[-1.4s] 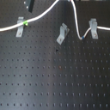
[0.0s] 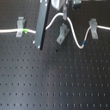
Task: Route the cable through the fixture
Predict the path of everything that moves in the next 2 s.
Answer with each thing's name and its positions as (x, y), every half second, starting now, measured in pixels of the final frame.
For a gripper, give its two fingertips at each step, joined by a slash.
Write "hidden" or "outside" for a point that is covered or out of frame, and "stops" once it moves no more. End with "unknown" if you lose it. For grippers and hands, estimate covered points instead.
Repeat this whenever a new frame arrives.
white cable: (57, 29) (56, 29) (56, 29) (55, 28) (54, 28)
robot gripper: (65, 19)/(65, 18) (60, 20)/(61, 18) (59, 23)/(60, 21) (56, 26)/(56, 25) (55, 27)/(56, 25)

